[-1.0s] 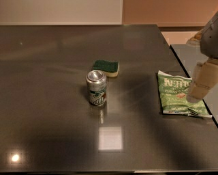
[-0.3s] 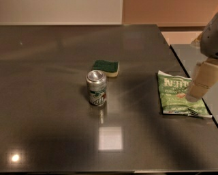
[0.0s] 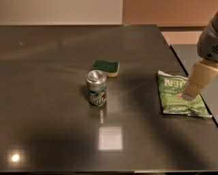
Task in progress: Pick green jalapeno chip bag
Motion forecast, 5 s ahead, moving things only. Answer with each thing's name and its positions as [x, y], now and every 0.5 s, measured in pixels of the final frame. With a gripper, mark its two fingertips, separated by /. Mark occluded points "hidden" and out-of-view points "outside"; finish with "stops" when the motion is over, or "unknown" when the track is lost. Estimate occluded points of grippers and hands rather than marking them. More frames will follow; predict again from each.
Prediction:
green jalapeno chip bag: [181, 95] [181, 95] [181, 95] [181, 95] [181, 95] [181, 95] [182, 93] [184, 91] [186, 91] [183, 88] [173, 79]
robot gripper: [186, 98]/[199, 50] [182, 100]/[202, 65] [179, 104]/[202, 76] [177, 107]/[200, 84] [175, 109]/[199, 89] [174, 110]/[197, 91] [174, 110]/[191, 94] [176, 108]/[184, 98] [177, 107]/[182, 100] [177, 102]/[180, 96] [178, 85]/[176, 80]

